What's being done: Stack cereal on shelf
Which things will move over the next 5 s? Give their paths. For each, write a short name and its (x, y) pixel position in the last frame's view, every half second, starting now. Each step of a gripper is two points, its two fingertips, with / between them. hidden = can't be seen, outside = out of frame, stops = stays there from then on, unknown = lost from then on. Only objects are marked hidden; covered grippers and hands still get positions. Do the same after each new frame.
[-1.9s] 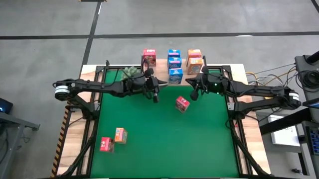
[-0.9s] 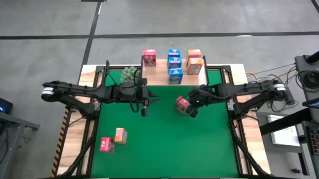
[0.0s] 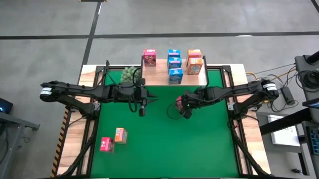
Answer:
pink cereal box: (182, 104) (182, 104) (182, 104) (180, 104) (173, 104) (165, 97) (160, 85) (155, 73) (153, 70) (153, 71) (153, 73)
robot's left gripper: (158, 97)/(158, 99) (158, 97)/(158, 99) (158, 97)/(158, 99) (156, 96)/(156, 97) (149, 93)/(149, 94) (140, 92)/(141, 93) (134, 90)/(134, 92) stops
robot's right gripper: (183, 107)/(188, 100) (183, 106)/(187, 101) (183, 106)/(187, 101) (184, 105)/(186, 102) (176, 105)/(179, 101) (167, 102)/(169, 97) (158, 92)/(160, 86) (156, 75)/(157, 70) (159, 72)/(160, 66) (158, 74)/(159, 67) (156, 73)/(157, 67)

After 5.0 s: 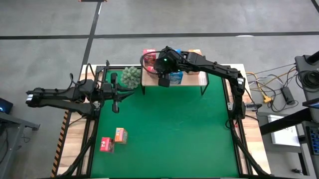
robot's left gripper: (134, 90)/(134, 91) (134, 90)/(134, 91) (135, 90)/(135, 92) (135, 90)/(135, 91) (136, 90)/(136, 92) (144, 94)/(144, 95) (147, 93)/(147, 95) (146, 85)/(147, 88) (146, 77)/(147, 85) (152, 69)/(152, 78) (153, 65)/(153, 74)
robot's right gripper: (156, 73)/(157, 67) (154, 75)/(156, 69) (154, 75)/(155, 69) (154, 75)/(155, 69) (154, 73)/(157, 64) (160, 81)/(160, 74) (168, 94)/(167, 87) (176, 98)/(176, 90) (178, 98)/(178, 91) stops

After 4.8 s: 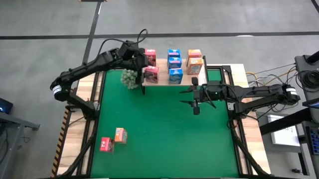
pink cereal box: (152, 74) (152, 74) (152, 74) (152, 74) (151, 71) (150, 69) stops
robot's left gripper: (153, 66)/(153, 74) (152, 65)/(152, 73) (153, 66)/(153, 74) (153, 67)/(153, 73) (150, 59)/(151, 65) (149, 58)/(150, 64) (151, 60)/(151, 66) (151, 60)/(152, 66) (151, 60)/(152, 66) (150, 58)/(151, 65) (145, 58)/(146, 66)

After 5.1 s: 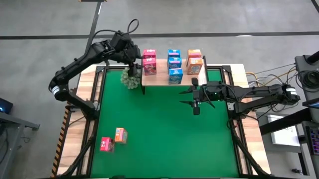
robot's left gripper: (143, 59)/(144, 66) (142, 64)/(142, 66) (143, 63)/(143, 64) (143, 63)/(143, 64) (147, 64)/(148, 65) (145, 63)/(145, 64) (145, 67)/(145, 67) (145, 66)/(145, 67) (145, 67)/(145, 68) (143, 85)/(143, 86) (134, 122)/(135, 123)

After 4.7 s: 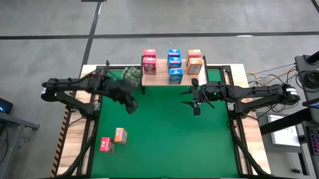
orange cereal box: (121, 136) (121, 136) (121, 136) (121, 136) (121, 136) (121, 136) (121, 136) (121, 136) (123, 135) (139, 126) (155, 110)
robot's left gripper: (137, 100)/(138, 101) (131, 133)/(132, 133) (127, 138)/(131, 141) (116, 131)/(124, 135) (115, 132)/(123, 136) (115, 132)/(123, 136) (116, 132)/(124, 136) (117, 134)/(124, 137) (119, 134)/(124, 138) (134, 124)/(138, 129) (153, 104)/(155, 110)
robot's right gripper: (180, 101)/(179, 95) (179, 101)/(179, 94) (179, 101)/(179, 94) (179, 101)/(179, 94) (179, 101)/(179, 94) (179, 101)/(179, 94) (179, 101)/(179, 94) (179, 101)/(179, 94) (179, 101)/(179, 94) (185, 106)/(184, 99) (193, 121)/(190, 114)

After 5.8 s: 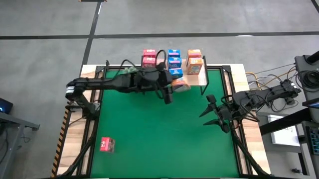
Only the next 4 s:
orange cereal box: (180, 85) (187, 81) (194, 77) (196, 76) stops
robot's left gripper: (179, 79)/(181, 84) (195, 70)/(197, 76) (198, 71)/(200, 76) (197, 69)/(199, 74) (198, 70)/(199, 75) (197, 69)/(200, 76) (197, 72)/(198, 79) (184, 79)/(184, 87) (169, 91)/(170, 99)
robot's right gripper: (203, 125)/(200, 118) (204, 125)/(201, 118) (204, 125)/(201, 118) (204, 125)/(200, 118) (204, 125)/(200, 118) (204, 125)/(200, 118) (204, 125)/(200, 118) (200, 121)/(198, 114) (193, 105)/(194, 98)

